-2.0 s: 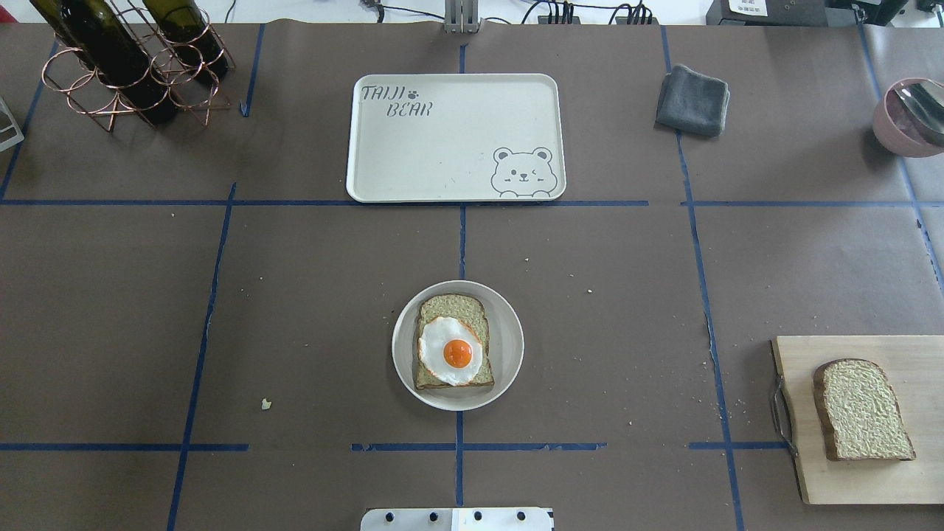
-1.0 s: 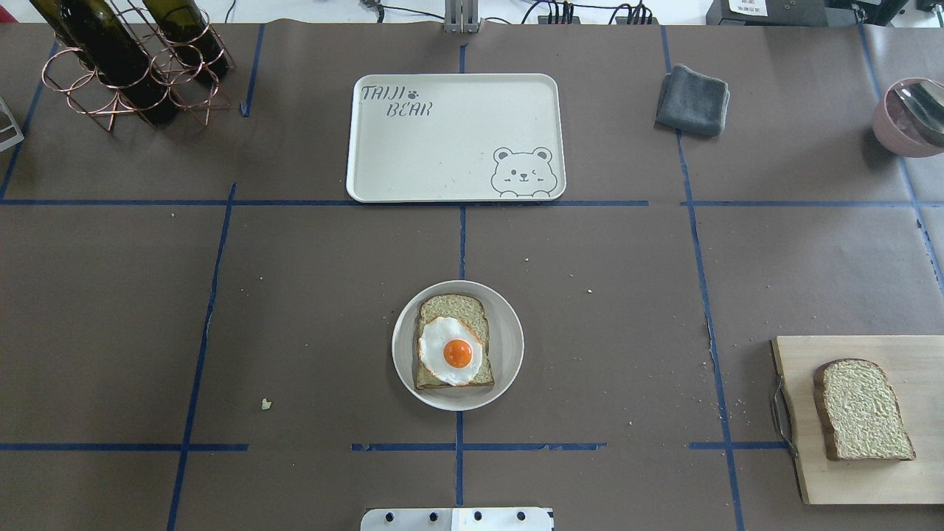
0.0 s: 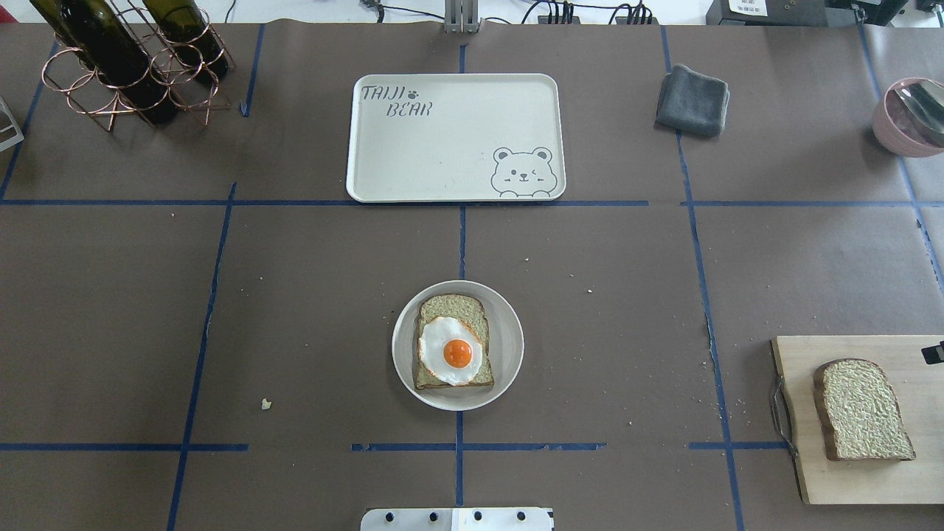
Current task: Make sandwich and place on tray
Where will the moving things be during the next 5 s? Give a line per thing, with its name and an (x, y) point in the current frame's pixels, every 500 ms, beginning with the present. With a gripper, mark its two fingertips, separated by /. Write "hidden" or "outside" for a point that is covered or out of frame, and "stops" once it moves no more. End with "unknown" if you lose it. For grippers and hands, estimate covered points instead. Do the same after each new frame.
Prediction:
plain bread slice: (863, 410) (863, 410) (863, 410) (864, 410) (868, 410) (850, 409) (834, 413) (706, 374) (582, 338) (513, 335) (450, 332)
robot's right gripper: (927, 356)/outside (879, 380)/(927, 377) (869, 391)/(916, 392) (878, 398)/(904, 400) (879, 397)/(888, 397) (872, 397)/(877, 397) (861, 401)/(864, 401) (769, 369)/(772, 369) (603, 328)/(606, 329) (492, 326)/(495, 327) (480, 324)/(484, 324)

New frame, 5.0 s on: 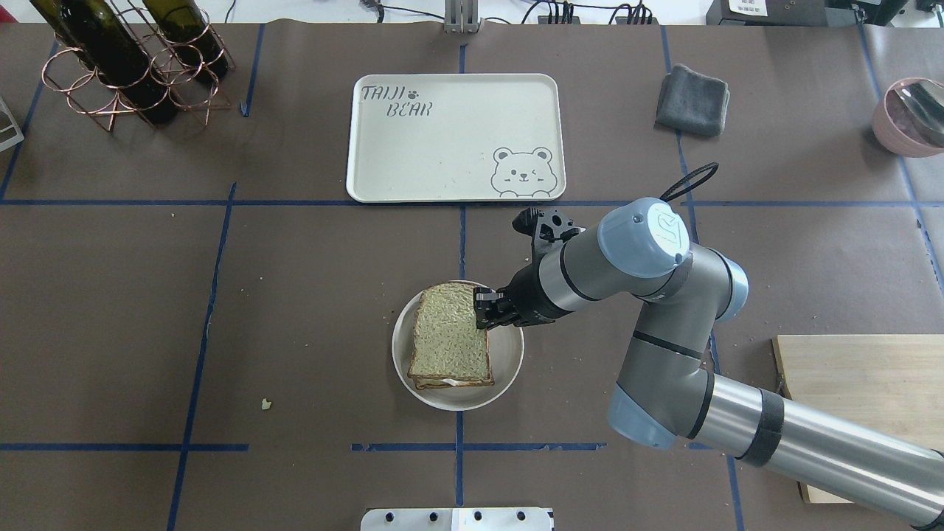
robot's left gripper: outside outside outside outside/(15, 225) (184, 286)/(225, 281) (340, 348)/(370, 339) (380, 368)/(403, 362) (386, 369)/(406, 363) (392, 368)/(406, 364) (400, 366)/(411, 363) (403, 365)/(410, 363)
robot's right gripper: (480, 324)/(484, 324) (480, 324)/(486, 325) (470, 322)/(497, 327) (506, 291)/(560, 306) (616, 288)/(671, 309) (637, 289)/(692, 311) stops

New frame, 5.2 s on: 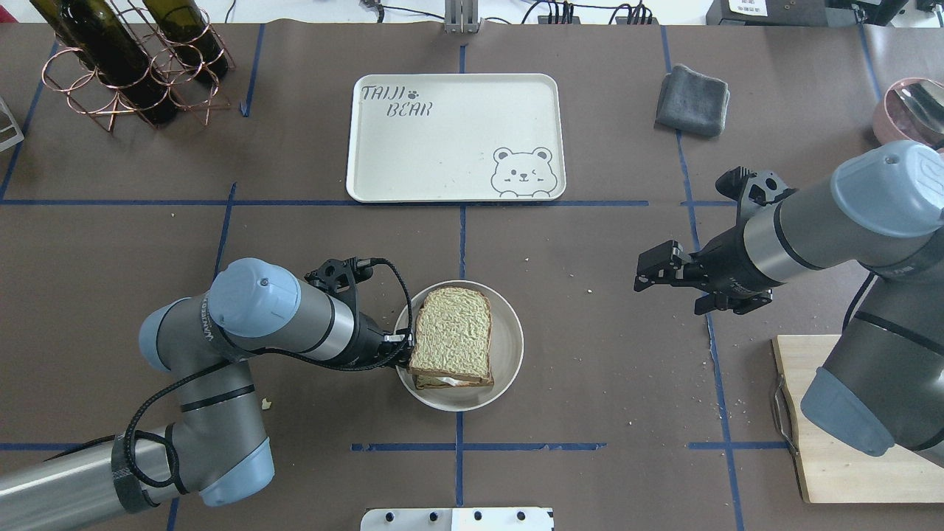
plain bread slice: (451, 335) (469, 300) (478, 261) (468, 210) (458, 158) (450, 118) stops
round white plate: (457, 345) (474, 312) (482, 273) (472, 221) (463, 169) (455, 127) (459, 134) stops
bread slice with fried egg: (453, 344) (470, 312) (479, 274) (470, 222) (461, 170) (453, 128) (456, 136) stops
robot's left gripper: (406, 363)/(410, 362) (420, 351)/(423, 349) (447, 306)/(449, 304) (451, 230)/(452, 228) (439, 179)/(440, 176) (441, 179)/(443, 175) (447, 187)/(451, 179) (422, 217)/(428, 205) (292, 270)/(303, 262) (87, 246)/(100, 246) outside
robot's right gripper: (637, 286)/(692, 307) (639, 285)/(694, 306) (648, 289)/(703, 310) (654, 291)/(710, 313) (655, 293)/(711, 314) (653, 292)/(709, 314) (652, 291)/(708, 313) (675, 282)/(731, 306) (817, 265)/(877, 281) outside outside

